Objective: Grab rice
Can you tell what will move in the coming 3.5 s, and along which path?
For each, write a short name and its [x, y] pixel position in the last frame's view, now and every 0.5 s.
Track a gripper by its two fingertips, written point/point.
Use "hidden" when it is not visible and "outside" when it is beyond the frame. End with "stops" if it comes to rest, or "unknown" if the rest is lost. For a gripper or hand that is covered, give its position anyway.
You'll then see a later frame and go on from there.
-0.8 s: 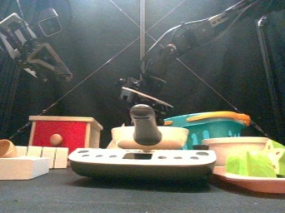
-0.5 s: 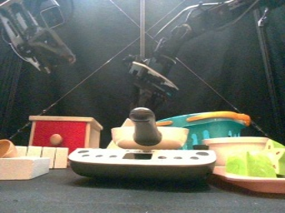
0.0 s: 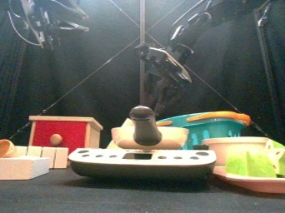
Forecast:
left gripper: [88, 30]/[88, 18] [69, 40]/[72, 30] [59, 66]/[66, 58] [45, 93]/[59, 86] [14, 125]/[48, 114] [3, 147]/[42, 140] [4, 154]/[42, 151] [4, 162]/[43, 162]
right gripper: [145, 111]/[157, 116] [148, 111]/[159, 116] [160, 106]/[169, 112] [171, 103]/[179, 110] [177, 102]/[185, 109] [182, 106]/[188, 113] stops

